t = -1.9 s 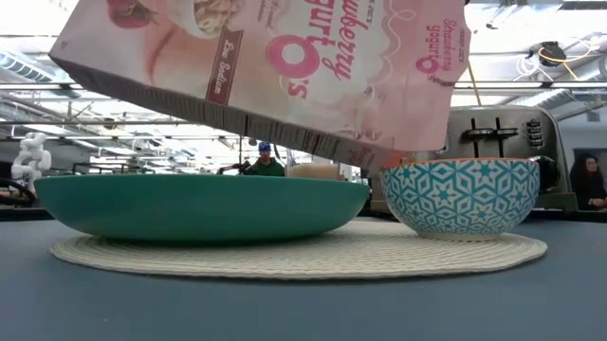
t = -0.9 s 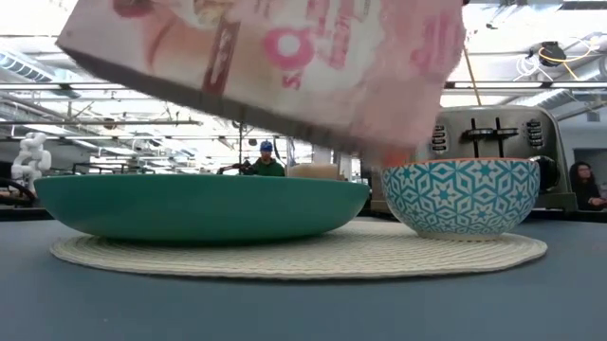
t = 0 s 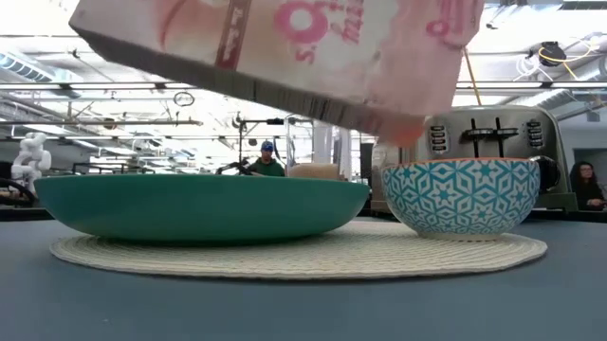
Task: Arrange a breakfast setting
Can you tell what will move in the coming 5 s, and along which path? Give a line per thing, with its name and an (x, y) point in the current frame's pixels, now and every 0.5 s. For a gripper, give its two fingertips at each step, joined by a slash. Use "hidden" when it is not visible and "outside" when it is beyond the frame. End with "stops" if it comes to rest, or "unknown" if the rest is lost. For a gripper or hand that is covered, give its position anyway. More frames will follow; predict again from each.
pink strawberry yogurt cereal box: (283, 40) (275, 57) (277, 54) (280, 50) (285, 42) (280, 28) (278, 18) (288, 9) (305, 4) (312, 4) (318, 4)
robot's left gripper: outside (179, 0)/outside outside outside outside outside outside outside outside outside outside
robot's right gripper: outside/(387, 19) outside/(387, 19) outside/(387, 18) outside/(387, 19) outside/(390, 14) outside/(397, 3) outside/(413, 5) outside/(425, 13) (411, 22)/(410, 49) (400, 7)/(388, 46) (369, 17)/(360, 55)

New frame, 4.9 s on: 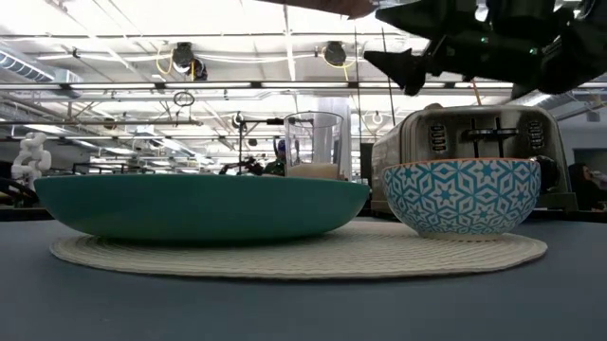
robot's right gripper: (373, 15)/(364, 53) (333, 2)/(321, 43) outside/(300, 29) outside/(298, 4) outside outside outside outside outside outside outside

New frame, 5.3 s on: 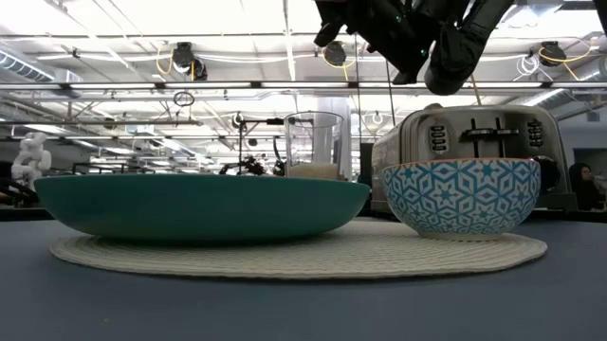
pink strawberry yogurt cereal box: hidden (266, 2) (261, 5) (255, 10) (253, 13) (250, 16) (246, 18) (243, 20) (240, 21) stops
robot's right gripper: outside outside outside outside/(300, 3) outside/(299, 5) (301, 2)/(294, 17) (299, 8)/(292, 23) (295, 20)/(289, 37) (296, 19)/(289, 36) (297, 17)/(288, 38) (300, 13)/(286, 46)

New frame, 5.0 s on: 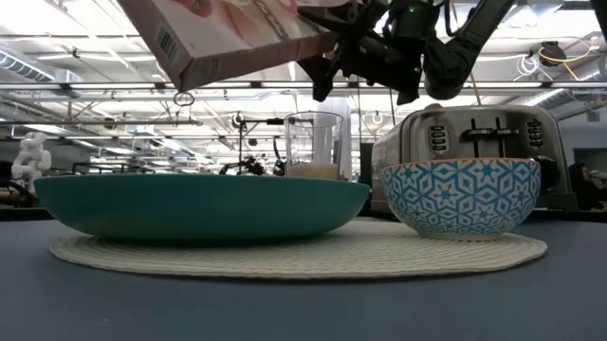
pink strawberry yogurt cereal box: (237, 23) (230, 19) (205, 15) (176, 27) (157, 55) (157, 85) (169, 97) (197, 63) (223, 24) (206, 81) (217, 105)
robot's left gripper: outside outside outside outside (140, 39)/(150, 36) (143, 81)/(155, 80) (156, 92)/(168, 89) (184, 51)/(194, 47) (204, 11)/(211, 4) (189, 75)/(196, 70) (200, 112)/(207, 109)
robot's right gripper: (300, 13)/(286, 46) (315, 21)/(297, 51) (315, 23)/(297, 53) (317, 19)/(298, 48) stops

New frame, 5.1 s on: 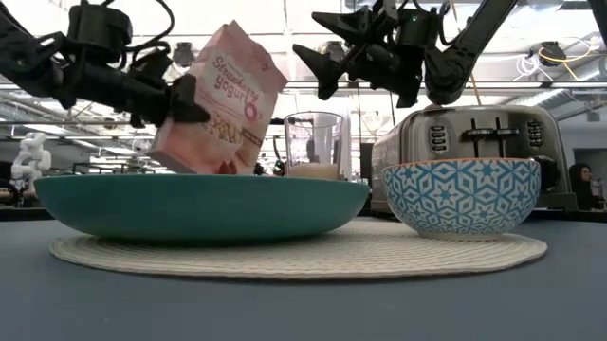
pink strawberry yogurt cereal box: (219, 110) (223, 126) (223, 125) (225, 124) (220, 133) (221, 133) (221, 134) (217, 132) (210, 129) (207, 130) (204, 131)
robot's left gripper: (203, 116)/(210, 113) (209, 136)/(217, 134) (209, 142)/(217, 141) (209, 148)/(216, 147) (198, 169)/(206, 169) (202, 168)/(214, 168) (187, 170)/(203, 173) (164, 172)/(180, 178) (156, 170)/(173, 176) (152, 173)/(171, 178) (148, 184)/(166, 188)
robot's right gripper: (313, 18)/(297, 47) (274, 34)/(272, 56) (274, 37)/(279, 45) (283, 55)/(288, 61) (285, 63)/(289, 69) stops

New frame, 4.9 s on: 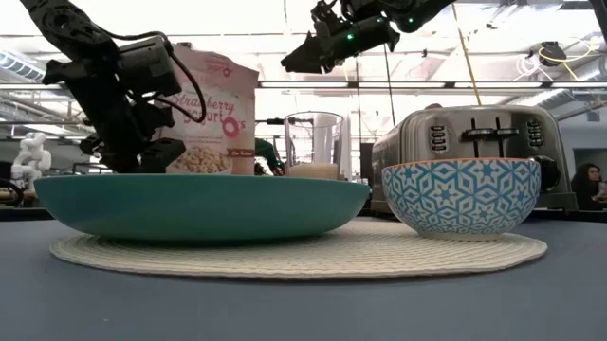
robot's left gripper: (148, 184)/(166, 188) (143, 187)/(161, 192) (132, 193)/(155, 199) (118, 196)/(143, 204) (110, 196)/(136, 202) (140, 149)/(155, 147) (156, 109)/(169, 104) stops
robot's right gripper: (285, 63)/(289, 69) (285, 63)/(289, 69) (285, 64)/(289, 69) (285, 64)/(289, 69) (296, 55)/(299, 62) (333, 12)/(334, 24) (373, 26)/(379, 36) (405, 55)/(421, 58) (420, 79)/(438, 81) (419, 84)/(437, 86) (421, 84)/(439, 84)

